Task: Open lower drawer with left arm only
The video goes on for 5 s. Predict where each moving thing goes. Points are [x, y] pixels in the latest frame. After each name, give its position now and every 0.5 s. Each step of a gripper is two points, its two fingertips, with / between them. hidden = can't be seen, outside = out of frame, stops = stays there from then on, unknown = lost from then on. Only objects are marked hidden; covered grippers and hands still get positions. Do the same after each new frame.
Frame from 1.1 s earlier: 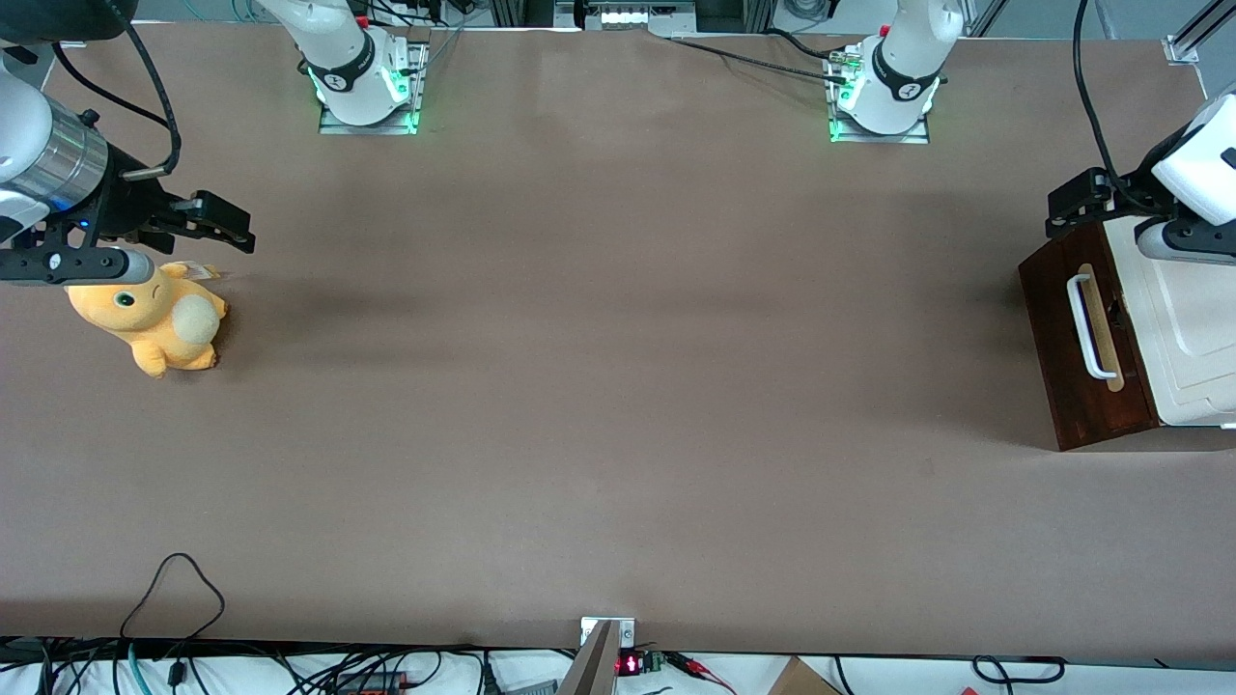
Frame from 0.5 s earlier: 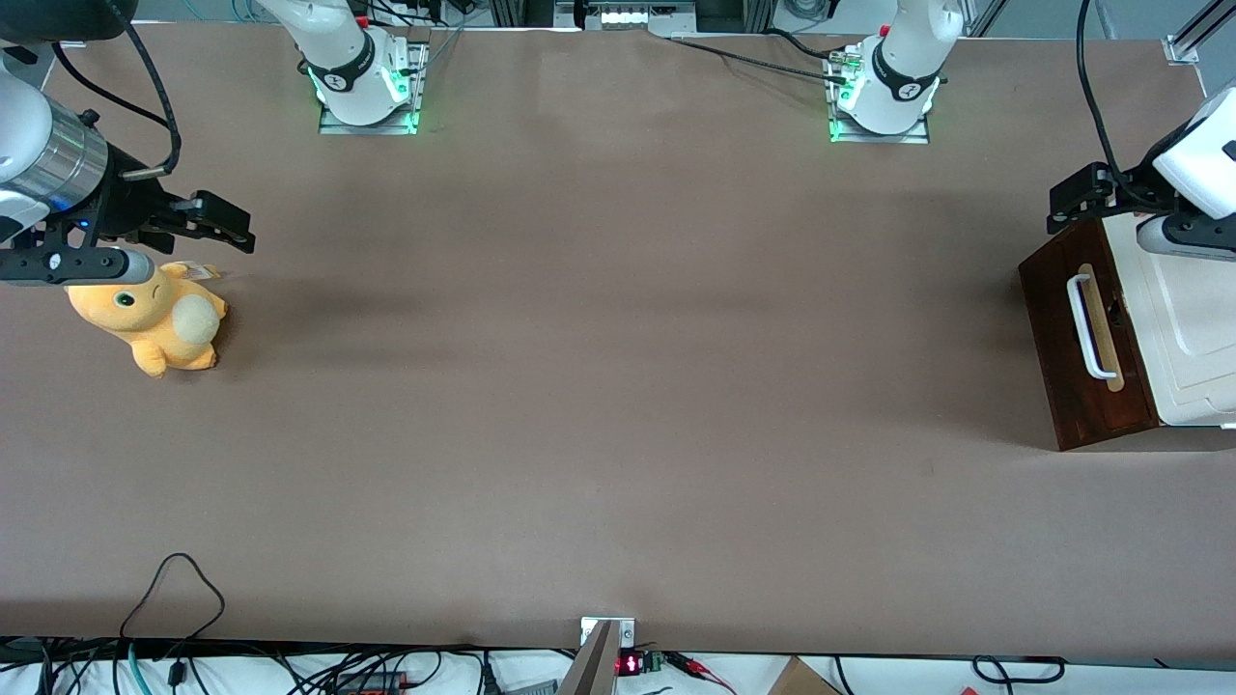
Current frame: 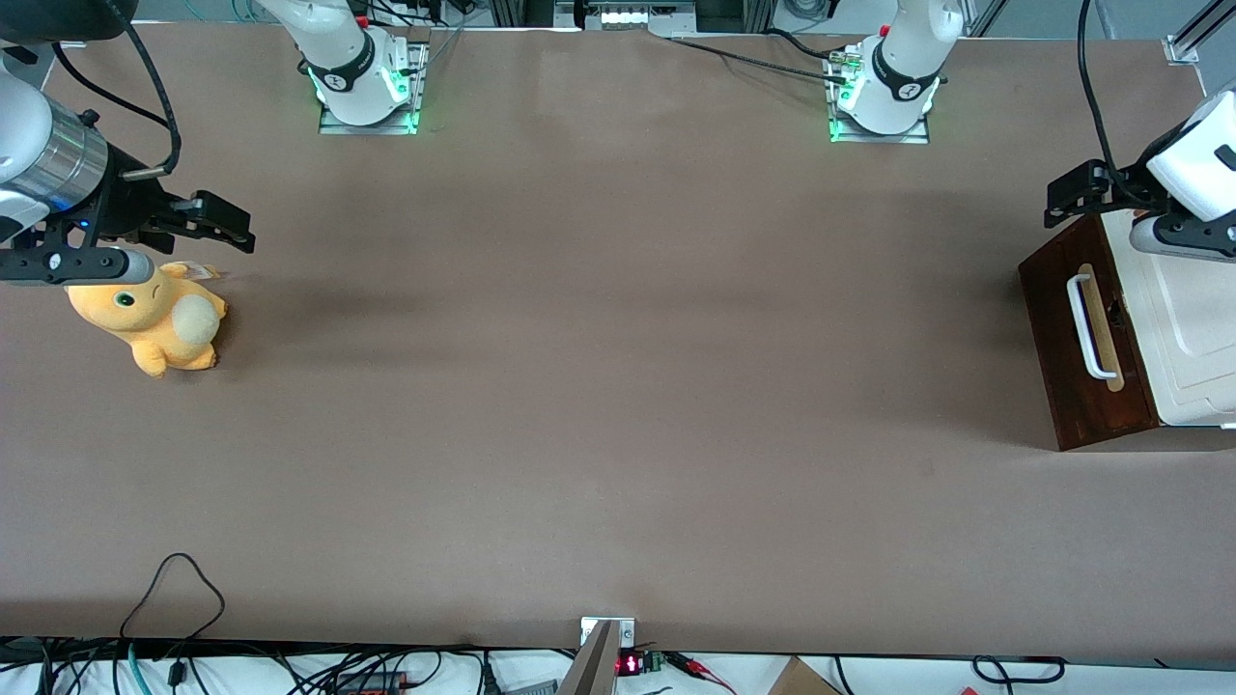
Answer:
gripper: [1049, 220]/[1130, 230] [1066, 227]/[1152, 235] [1050, 260]/[1137, 252] [1052, 295]/[1123, 288] [1047, 319]/[1107, 316] [1069, 331]/[1129, 330] [1064, 332]/[1119, 331] [1063, 328]/[1114, 324] [1061, 330]/[1108, 322] [1071, 327]/[1107, 321] [1085, 324]/[1108, 320]

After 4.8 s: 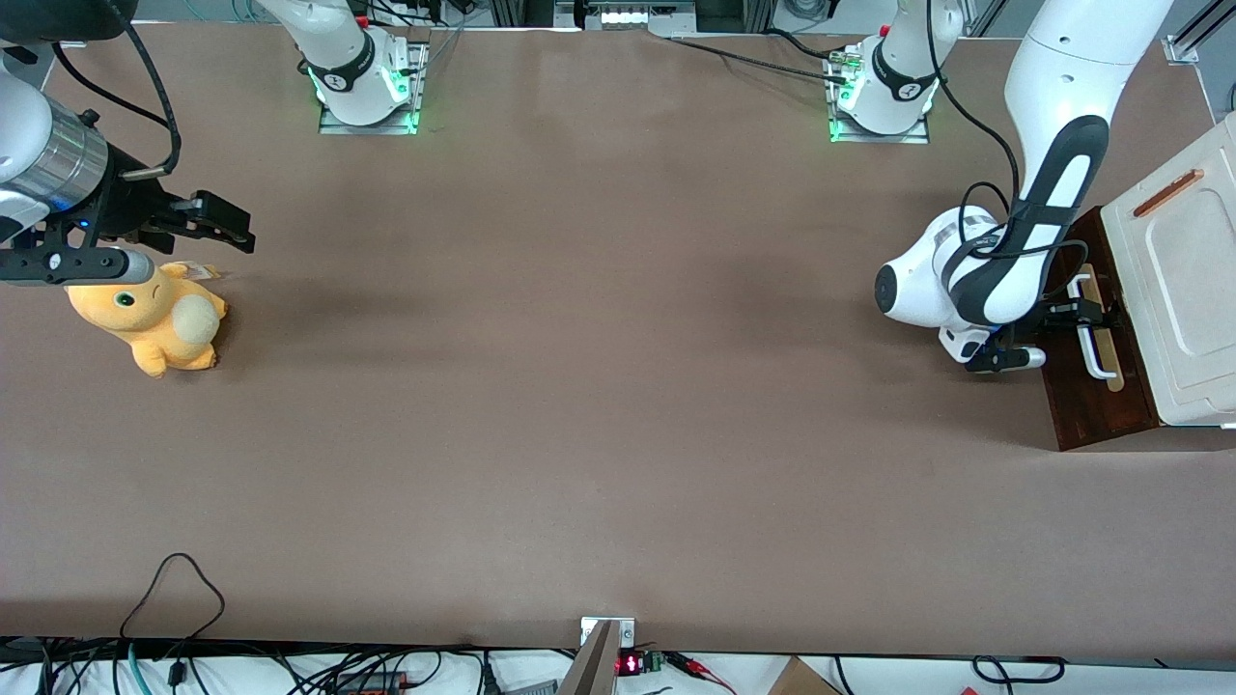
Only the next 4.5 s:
dark wooden drawer with white handle: [1128, 330] [1128, 330] [1127, 330] [1092, 332] [1082, 333] [1077, 333] stops
gripper: [1077, 326]/[1108, 320] [1090, 324]/[1101, 322] [1088, 325]/[1099, 322] [1049, 329]/[1059, 327] [1025, 331]/[1035, 329] [1005, 333]/[1037, 328] [962, 333]/[1028, 322] [958, 293]/[1032, 278] [1044, 264]/[1121, 260] [1045, 260]/[1123, 259]

